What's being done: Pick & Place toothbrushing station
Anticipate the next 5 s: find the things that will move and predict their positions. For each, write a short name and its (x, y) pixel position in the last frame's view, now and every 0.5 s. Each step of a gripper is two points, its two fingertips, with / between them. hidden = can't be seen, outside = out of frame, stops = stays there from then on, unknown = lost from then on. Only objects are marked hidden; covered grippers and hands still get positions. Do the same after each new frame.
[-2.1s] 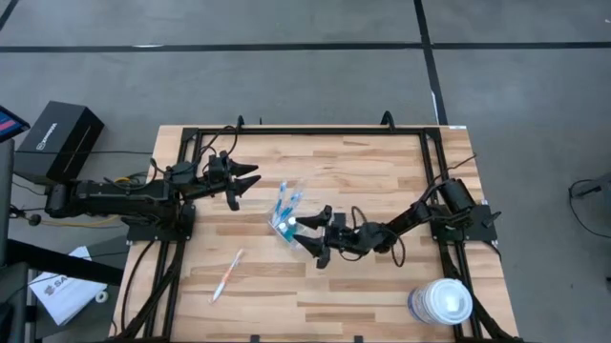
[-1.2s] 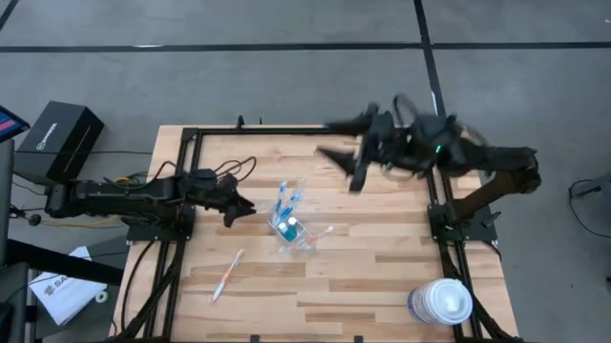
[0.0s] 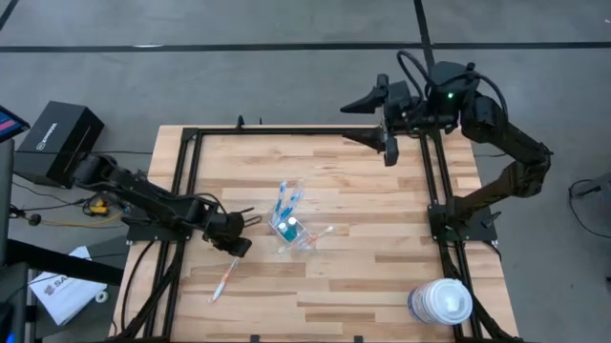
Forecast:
orange toothbrush in clear wrapper: (226, 276) (231, 276) (242, 265) (253, 223) (252, 158) (294, 147) (318, 145) (323, 139) (324, 134) (325, 139) (325, 140)
robot's left gripper: (236, 253)/(243, 256) (238, 253)/(245, 256) (249, 246)/(250, 246) (250, 191)/(250, 191) (216, 126)/(216, 126) (285, 126)/(285, 127) (305, 114)/(305, 114) (315, 114)/(315, 114) (312, 105)/(311, 106) (313, 111)/(312, 111) (312, 112)/(312, 112)
robot's right gripper: (341, 133)/(340, 111) (347, 125)/(345, 103) (347, 113)/(347, 91) (351, 88)/(354, 68) (331, 86)/(332, 71) (319, 112)/(312, 102) (326, 127)/(315, 118) (327, 129)/(316, 120) (325, 137)/(313, 128) (322, 133)/(314, 127) (320, 132)/(315, 128)

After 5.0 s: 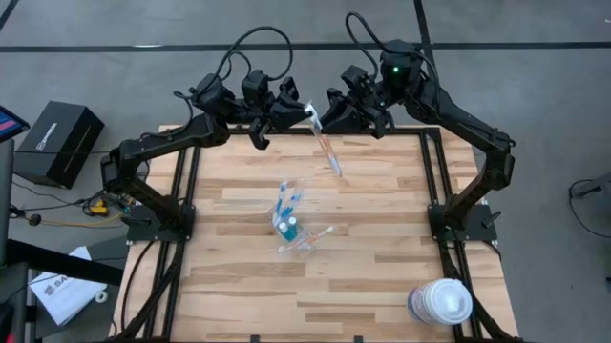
orange toothbrush in clear wrapper: (325, 140) (324, 140) (322, 140) (327, 131) (351, 95) (349, 120) (336, 169) (325, 208) (316, 206) (308, 206) (308, 214)
robot's left gripper: (312, 112)/(312, 112) (312, 112)/(312, 112) (313, 113)/(313, 113) (305, 108)/(301, 113) (287, 103)/(283, 108) (277, 97)/(276, 101) (279, 107)/(278, 110) stops
robot's right gripper: (320, 132)/(315, 128) (321, 133)/(318, 131) (315, 134)/(315, 133) (322, 125)/(322, 124) (344, 83)/(344, 83) (345, 107)/(345, 106) (343, 162)/(343, 162) (328, 196)/(328, 196) (315, 202)/(315, 202) (304, 193)/(305, 193) (303, 207)/(303, 207)

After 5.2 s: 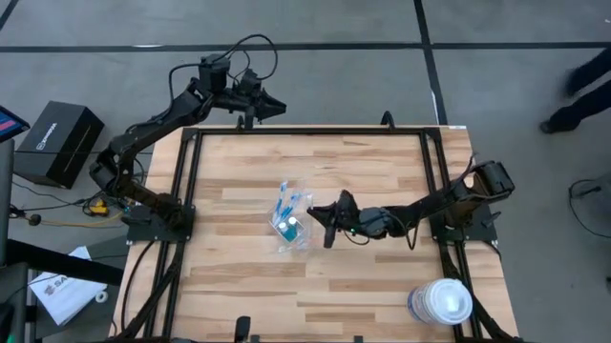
orange toothbrush in clear wrapper: (307, 217) (308, 222) (305, 224) (307, 226) (308, 227) (314, 230) (323, 236) stops
robot's left gripper: (286, 108)/(285, 111) (288, 107)/(288, 111) (288, 107)/(288, 111) (289, 123)/(289, 127) (291, 120)/(291, 123) (291, 119)/(291, 123) (288, 110)/(287, 114) (223, 79)/(223, 85) (193, 100)/(193, 107) (191, 126)/(192, 130) (211, 136)/(213, 139)
robot's right gripper: (307, 211)/(307, 210) (308, 211)/(308, 211) (306, 214)/(306, 214) (308, 218)/(308, 217) (311, 219)/(311, 218) (310, 220)/(311, 210) (315, 201)/(316, 187) (344, 142)/(349, 133) (393, 157)/(394, 140) (458, 159)/(455, 141) (421, 166)/(425, 154)

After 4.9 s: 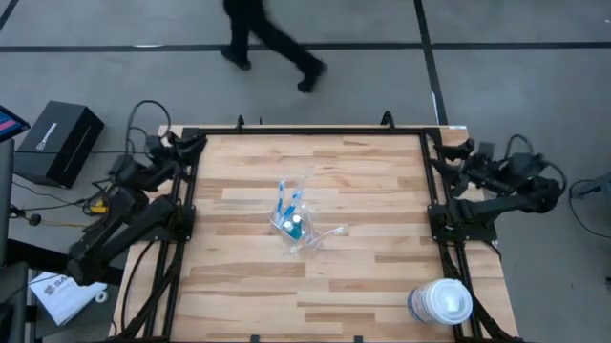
robot's left gripper: (206, 134)/(207, 138) (223, 146)/(225, 148) (226, 150)/(229, 153) (228, 152)/(230, 155) (231, 155)/(233, 158) (235, 159)/(237, 162) (237, 178)/(237, 182) (232, 192)/(231, 197) (229, 212)/(225, 217) stops
robot's right gripper: (430, 160)/(433, 147) (404, 171)/(409, 161) (390, 183)/(397, 174) (385, 195)/(389, 185) (384, 217)/(384, 205) (384, 218)/(383, 206) (384, 218)/(384, 206) (386, 214)/(384, 202) stops

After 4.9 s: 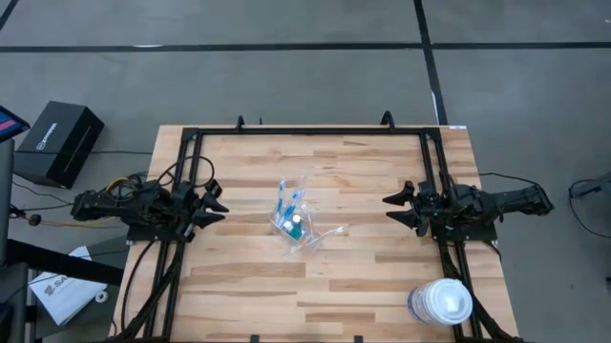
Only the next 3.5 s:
robot's left gripper: (229, 212)/(226, 217) (236, 215)/(233, 220) (242, 218)/(239, 223) stops

